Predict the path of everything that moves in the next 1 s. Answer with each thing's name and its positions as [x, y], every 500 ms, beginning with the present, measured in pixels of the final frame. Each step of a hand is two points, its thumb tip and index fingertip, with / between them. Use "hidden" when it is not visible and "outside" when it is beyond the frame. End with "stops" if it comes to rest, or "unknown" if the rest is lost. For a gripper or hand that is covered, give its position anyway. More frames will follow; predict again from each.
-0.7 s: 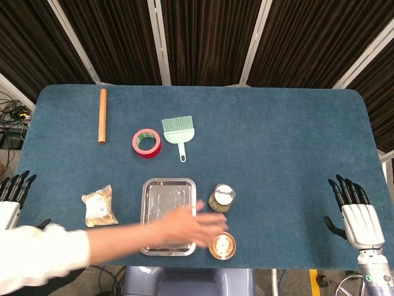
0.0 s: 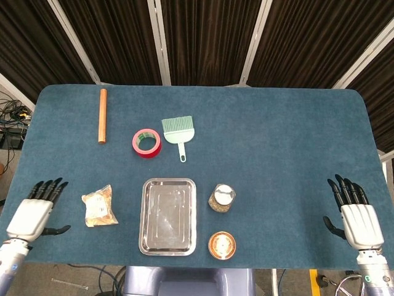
clear plastic snack bag: [100, 208] [102, 208] [111, 202]
left robot hand: [70, 226]/[68, 183] [105, 219]/[105, 190] [114, 210]/[110, 183]

